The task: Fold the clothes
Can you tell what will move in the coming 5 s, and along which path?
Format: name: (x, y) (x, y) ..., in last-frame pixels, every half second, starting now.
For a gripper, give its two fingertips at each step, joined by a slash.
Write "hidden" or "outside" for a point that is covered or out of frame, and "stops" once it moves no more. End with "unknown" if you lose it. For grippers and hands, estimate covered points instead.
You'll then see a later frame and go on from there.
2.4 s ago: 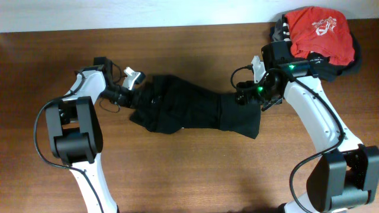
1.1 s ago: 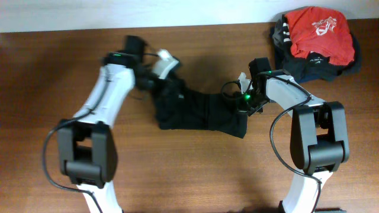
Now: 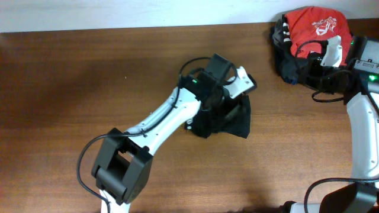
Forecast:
black garment: (220, 110) (219, 110) (217, 109) (216, 109) (220, 109) (225, 105) (234, 91) (243, 77) (267, 52) (300, 21) (317, 4)
robot's left gripper: (238, 98)/(246, 111) (202, 50)/(224, 68) (157, 43)/(183, 54) (157, 47)/(183, 57) (152, 49)/(179, 58) (151, 51)/(178, 60) (150, 53)/(177, 62) (148, 52)/(175, 61) (148, 52)/(175, 61) (151, 65)/(176, 72) (154, 84)/(177, 89)
robot's right gripper: (294, 72)/(294, 72) (290, 75)/(293, 76) (236, 98)/(248, 100) (248, 106)/(248, 106) (248, 110)/(264, 114) (245, 107)/(258, 110) (243, 107)/(246, 108) (241, 88)/(241, 88) (271, 14)/(272, 15) outside outside

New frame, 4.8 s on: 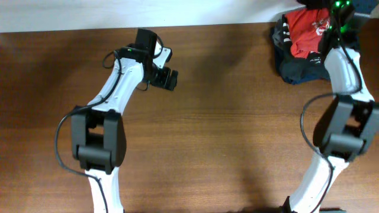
black garment: (320, 2) (312, 7) (315, 13) (317, 19) (318, 24) (317, 27) (313, 28) (302, 28) (287, 31) (271, 34) (268, 34)
stack of folded red and dark clothes: (315, 46) (315, 46) (315, 46) (316, 47) (316, 48) (316, 49) (314, 49) (306, 49) (289, 54) (272, 58) (269, 59)
robot's right gripper: outside outside (336, 31)/(336, 32) (343, 17)/(358, 25) outside (313, 33)/(335, 36) (302, 37)/(326, 40) (294, 38)/(319, 40) (265, 35)/(289, 35) (260, 37)/(283, 39) (273, 16)/(303, 17)

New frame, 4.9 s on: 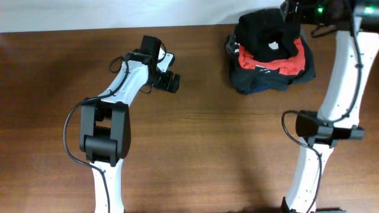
robot's left gripper: (156, 81)/(178, 87) (156, 81)/(178, 87) (156, 81)/(178, 87) (156, 81)/(178, 87) (156, 81)/(178, 87) (156, 81)/(178, 87) (156, 81)/(178, 87) (156, 81)/(178, 87) (154, 84)/(177, 90) (146, 68)/(174, 76) (114, 113)/(145, 117)
robot's right gripper: (279, 10)/(309, 11) (241, 24)/(268, 21) outside (290, 14)/outside (267, 105)/(302, 95) (263, 127)/(293, 124) (259, 132)/(288, 127) stops

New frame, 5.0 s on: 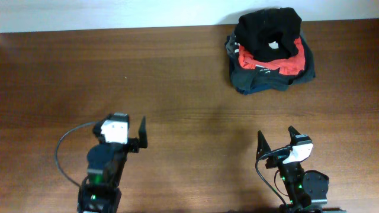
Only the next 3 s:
robot's left gripper: (111, 115)/(143, 118) (91, 130)/(123, 128) (90, 137)/(122, 134) stops

